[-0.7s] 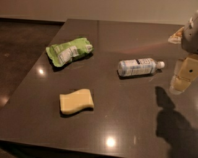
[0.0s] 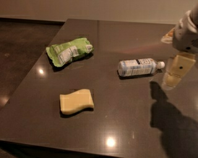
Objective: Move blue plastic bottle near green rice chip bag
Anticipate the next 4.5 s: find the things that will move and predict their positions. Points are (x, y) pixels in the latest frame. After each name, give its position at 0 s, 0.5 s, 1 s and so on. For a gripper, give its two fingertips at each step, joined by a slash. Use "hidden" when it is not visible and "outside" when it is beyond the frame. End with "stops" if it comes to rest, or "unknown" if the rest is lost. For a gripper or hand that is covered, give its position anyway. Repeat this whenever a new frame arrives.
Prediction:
blue plastic bottle: (140, 67) (140, 67) (140, 67) (138, 66) (137, 64) (132, 62) (121, 59) (110, 57) (105, 56) (104, 56)
robot gripper: (167, 88)/(162, 41) (155, 82)/(151, 42) (144, 77)/(140, 43) (139, 74)/(135, 48) (134, 70)/(131, 53) (127, 67)/(124, 55) (115, 64)/(113, 52) (105, 62)/(103, 50) (100, 61)/(98, 49) (98, 61)/(97, 49)

